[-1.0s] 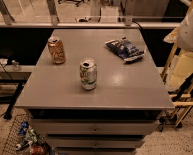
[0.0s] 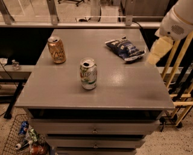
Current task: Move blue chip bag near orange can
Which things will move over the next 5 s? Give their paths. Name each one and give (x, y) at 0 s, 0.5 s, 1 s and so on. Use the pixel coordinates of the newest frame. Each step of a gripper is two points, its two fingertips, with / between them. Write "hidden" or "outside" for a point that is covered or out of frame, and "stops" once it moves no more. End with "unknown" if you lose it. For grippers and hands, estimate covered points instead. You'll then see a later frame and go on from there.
blue chip bag: (125, 50) (125, 50) (125, 50) (125, 50) (125, 50) (124, 48) (120, 44) (116, 40) (106, 39) (92, 40) (83, 43)
robot gripper with yellow fingers: (148, 66)/(147, 60) (137, 56)/(136, 52) (130, 53)/(128, 49) (123, 53)/(121, 46) (121, 52)/(121, 45) (121, 50)/(122, 43) (119, 45)/(119, 40) (117, 39)/(117, 36) (107, 38)/(107, 35) (93, 39)/(93, 36) (84, 41)/(83, 39)

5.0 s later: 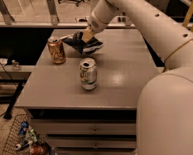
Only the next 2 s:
blue chip bag: (83, 43) (81, 44) (80, 46) (80, 47) (79, 48)
robot gripper with yellow fingers: (84, 41)/(83, 39) (81, 42)/(81, 40) (79, 43)/(79, 41) (78, 46)/(78, 41) (73, 51)/(74, 42)

